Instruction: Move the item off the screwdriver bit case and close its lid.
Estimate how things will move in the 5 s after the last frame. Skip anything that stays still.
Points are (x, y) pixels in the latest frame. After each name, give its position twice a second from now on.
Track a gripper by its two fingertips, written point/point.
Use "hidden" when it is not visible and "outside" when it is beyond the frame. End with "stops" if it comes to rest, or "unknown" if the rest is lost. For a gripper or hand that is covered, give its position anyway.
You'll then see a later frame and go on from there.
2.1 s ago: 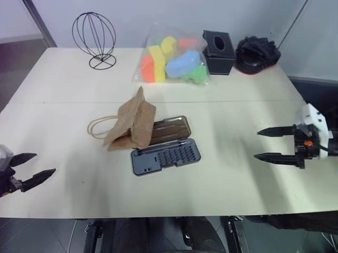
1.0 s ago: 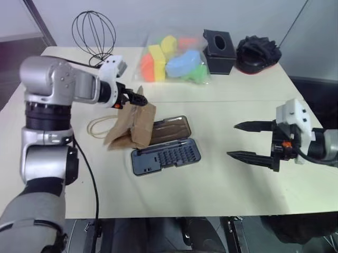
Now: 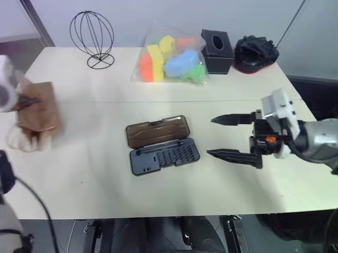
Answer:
brown paper bag: (36, 113) (18, 143) (15, 148) (13, 151) (13, 152) (13, 152) (13, 152) (14, 150) stops
screwdriver bit case with tinted lid: (164, 145) (166, 144) (161, 144) (158, 144) (151, 145) (151, 149) (152, 155) (155, 163) (157, 169) (157, 166) (156, 163)
left gripper: (41, 99)/(42, 101) (17, 128)/(18, 131) outside (106, 133)/(113, 153) (107, 130)/(114, 151) (114, 135)/(118, 156) (117, 137)/(121, 156) (118, 141)/(122, 160) (120, 150)/(124, 167) (127, 182)/(128, 184) (130, 175)/(131, 178)
right gripper: (211, 121)/(206, 151) (192, 117)/(191, 145) (178, 106)/(176, 128) (175, 112)/(173, 125) (175, 121)/(174, 124) (175, 120)/(170, 128) (172, 120)/(165, 134) (173, 131)/(169, 139) (174, 140)/(173, 142) (173, 138)/(172, 140) (171, 133)/(171, 134)

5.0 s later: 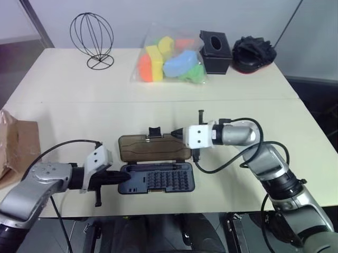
brown paper bag: (15, 149) (18, 147) (18, 147) (19, 147) (20, 147) (21, 146) (25, 143) (25, 143) (25, 143) (21, 147) (21, 147)
screwdriver bit case with tinted lid: (156, 163) (158, 164) (158, 164) (158, 169) (158, 176) (158, 179) (161, 178) (161, 178) (161, 178) (154, 174) (152, 174)
left gripper: (130, 175)/(131, 178) (101, 144)/(102, 147) (131, 141)/(132, 143) (139, 144)/(139, 146) (147, 149)/(147, 151) (157, 158)/(156, 160) (166, 162)/(164, 164) (166, 162)/(165, 164) (165, 162)/(164, 164) (161, 159)/(159, 161) (159, 159)/(157, 161)
right gripper: (171, 133)/(171, 134) (174, 134)/(174, 135) (175, 133)/(175, 140) (171, 153)/(170, 164) (165, 184)/(165, 190) (158, 199)/(158, 202) (160, 192)/(160, 195) (165, 195)/(165, 198) (163, 195)/(163, 198) (155, 191)/(155, 193) (153, 190)/(153, 193)

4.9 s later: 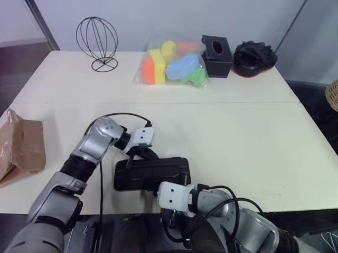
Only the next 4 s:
screwdriver bit case with tinted lid: (152, 174) (151, 173) (147, 171) (148, 168) (150, 166) (149, 166) (149, 168) (150, 164) (144, 162)
left gripper: (159, 159)/(157, 161) (157, 158)/(156, 160) (156, 157)/(155, 159) (158, 153)/(156, 155) (160, 149)/(158, 151) (153, 146)/(152, 148) (147, 147)/(146, 149) (152, 150)/(150, 152) (146, 148)/(144, 150)
right gripper: (154, 190)/(154, 193) (153, 190)/(153, 192) (148, 187)/(148, 190) (153, 183)/(153, 186) (158, 179)/(158, 181) (154, 184)/(154, 186) (152, 183)/(152, 186) (148, 177)/(148, 179) (144, 175)/(144, 178)

